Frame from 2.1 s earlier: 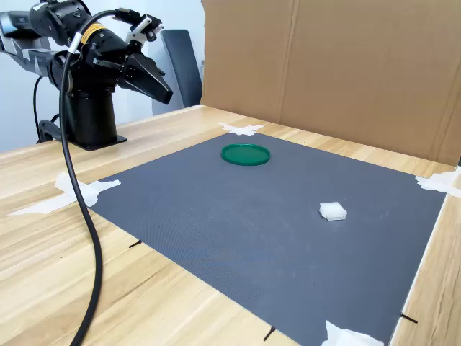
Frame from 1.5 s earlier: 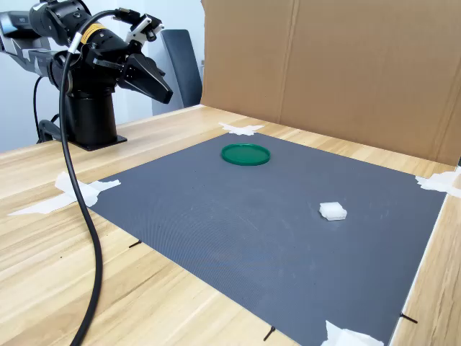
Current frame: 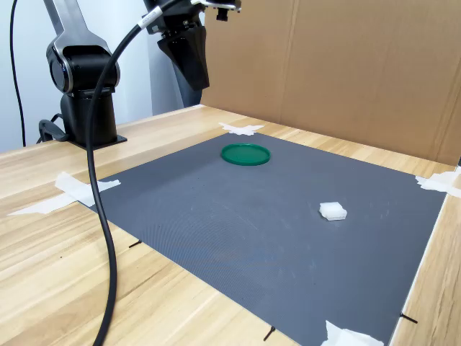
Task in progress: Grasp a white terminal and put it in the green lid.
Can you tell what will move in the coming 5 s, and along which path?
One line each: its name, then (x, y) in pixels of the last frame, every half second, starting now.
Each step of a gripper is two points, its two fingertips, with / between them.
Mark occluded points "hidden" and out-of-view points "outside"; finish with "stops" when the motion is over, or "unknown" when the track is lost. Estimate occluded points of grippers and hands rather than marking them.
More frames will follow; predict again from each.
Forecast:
black robot gripper: (200, 89)/(205, 86) (221, 84)/(231, 78) (284, 96)/(279, 88) (323, 123)/(308, 113) (334, 150)/(316, 138) (345, 171)/(324, 158) (352, 189)/(329, 174) (348, 197)/(325, 181) (346, 211)/(326, 194) (340, 220)/(321, 202) (340, 224)/(320, 205)

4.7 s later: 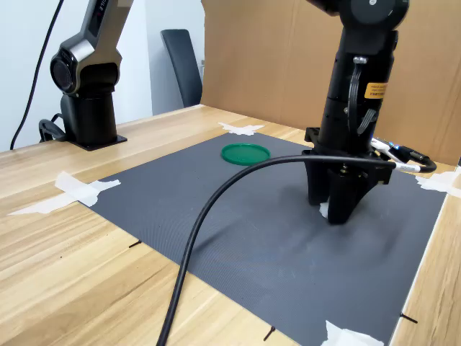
white terminal block: (333, 211) (333, 211) (340, 177) (348, 142) (355, 108) (312, 116) (268, 123) (241, 132) (240, 144) (239, 151) (239, 151)
black robot gripper: (337, 222)/(318, 204) (341, 225)/(322, 206) (347, 188)/(329, 174) (352, 151)/(335, 142) (357, 114)/(342, 110) (314, 121)/(302, 117) (271, 127)/(261, 124) (246, 133)/(237, 129) (248, 138)/(236, 132) (249, 141)/(236, 133) outside

